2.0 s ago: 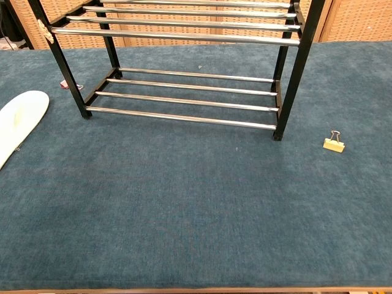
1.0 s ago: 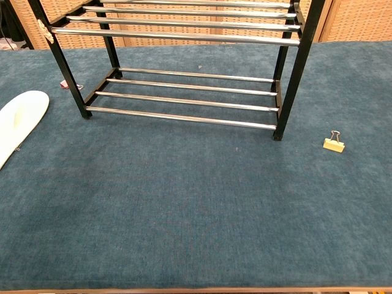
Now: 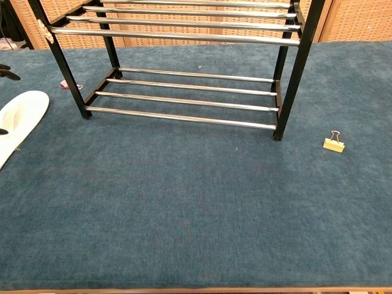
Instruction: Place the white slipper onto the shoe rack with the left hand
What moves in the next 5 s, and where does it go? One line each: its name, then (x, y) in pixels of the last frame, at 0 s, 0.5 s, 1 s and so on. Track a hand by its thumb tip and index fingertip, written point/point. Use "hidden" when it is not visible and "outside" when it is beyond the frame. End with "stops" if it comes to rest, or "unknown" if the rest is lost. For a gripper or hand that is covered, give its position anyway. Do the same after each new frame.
white slipper: (7, 132) (7, 132) (8, 132) (16, 136) (43, 146) (87, 148) (115, 138) (127, 127) (126, 116) (127, 109) (132, 102)
five-fingered robot hand: (7, 132)/(20, 79) (16, 127)/(36, 85) (12, 117)/(22, 100) (15, 115)/(22, 108) (36, 115)/(47, 106) (80, 122)/(94, 113) (116, 109)/(126, 103) (132, 99)/(141, 94) (134, 89)/(141, 86) (138, 83)/(143, 81) (144, 78)/(149, 76)

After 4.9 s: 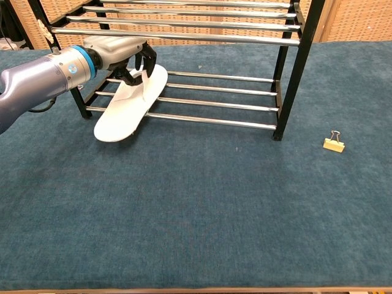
five-fingered robot hand: (144, 78)/(149, 77) (145, 75)/(149, 73) (141, 74)/(145, 72) (139, 75)/(145, 71) (139, 81)/(152, 69) (136, 90)/(153, 69) (136, 95)/(155, 71) (139, 99)/(159, 74) (147, 103)/(168, 79) (162, 113)/(184, 87) (168, 143)/(198, 113)

